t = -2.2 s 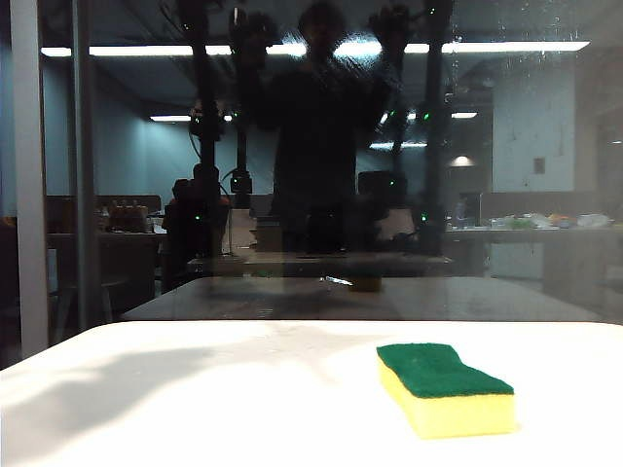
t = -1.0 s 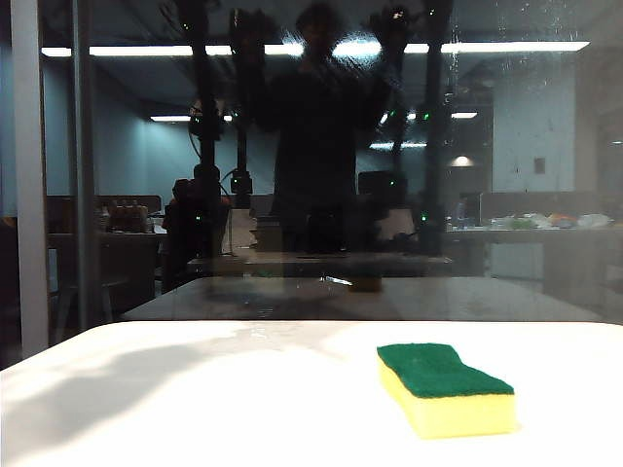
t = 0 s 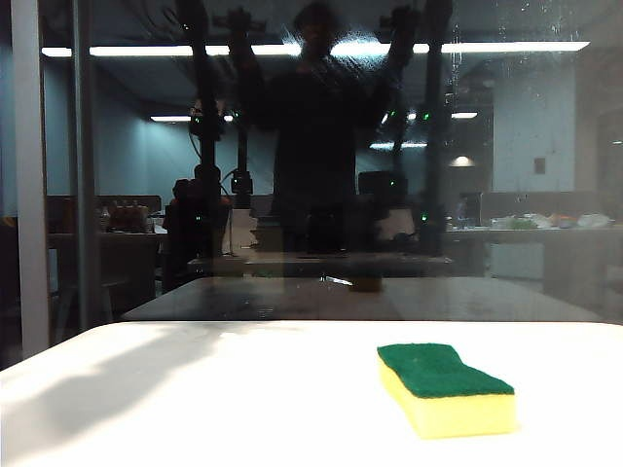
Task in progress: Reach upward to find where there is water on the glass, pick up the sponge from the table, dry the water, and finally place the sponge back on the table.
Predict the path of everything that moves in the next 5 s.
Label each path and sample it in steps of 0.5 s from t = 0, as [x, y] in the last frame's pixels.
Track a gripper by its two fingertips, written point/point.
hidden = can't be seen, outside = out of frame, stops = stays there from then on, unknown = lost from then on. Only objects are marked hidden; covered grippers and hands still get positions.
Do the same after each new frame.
robot's right gripper: outside outside outside outside outside outside [588, 139]/outside [469, 291]/[538, 315] [434, 340]/[501, 366] [420, 350]/[482, 375] [422, 384]/[455, 397]

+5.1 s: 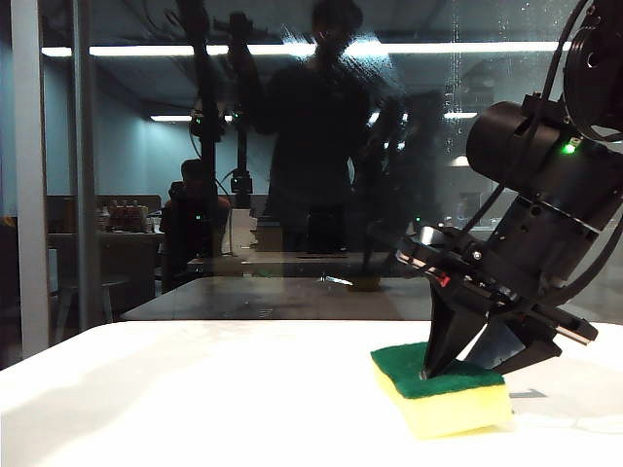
yellow and green sponge: [441, 389] [437, 374] [429, 198] [425, 29] hidden hidden hidden hidden hidden hidden hidden
robot's right gripper: [425, 384]/[451, 395] [435, 381]/[438, 382] [420, 199]/[423, 200] outside outside outside outside outside outside outside outside

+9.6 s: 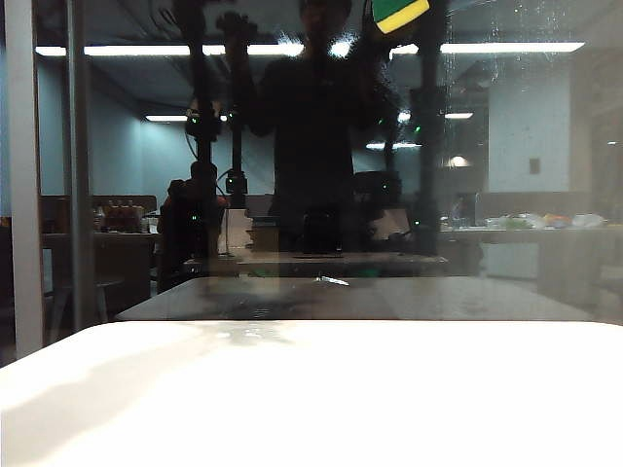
yellow and green sponge: [399, 6] hidden hidden hidden hidden hidden [613, 51] [604, 103] [589, 177] [530, 254] [471, 317]
robot's right gripper: outside outside outside outside outside outside outside outside [597, 173]/[600, 174] [519, 240]/[522, 241] [460, 305]/[463, 306]

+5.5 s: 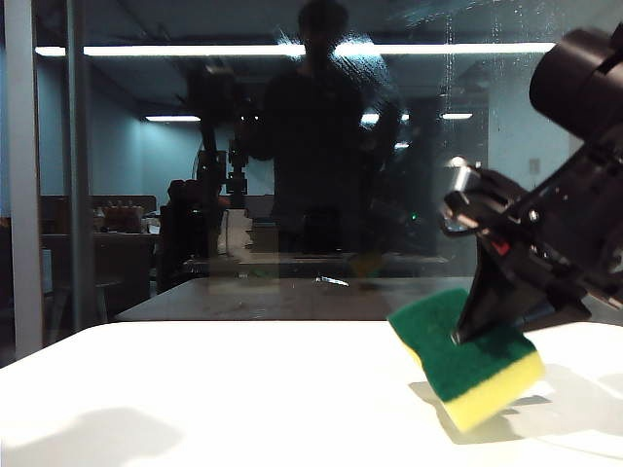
yellow and green sponge: [466, 359] [477, 377] [488, 395] stops
robot's right gripper: [457, 343]/[460, 344] [455, 344]/[477, 352] [449, 340]/[504, 356] [487, 312]/[495, 314] [519, 204]/[521, 204] [603, 95]/[604, 95] outside outside outside outside outside

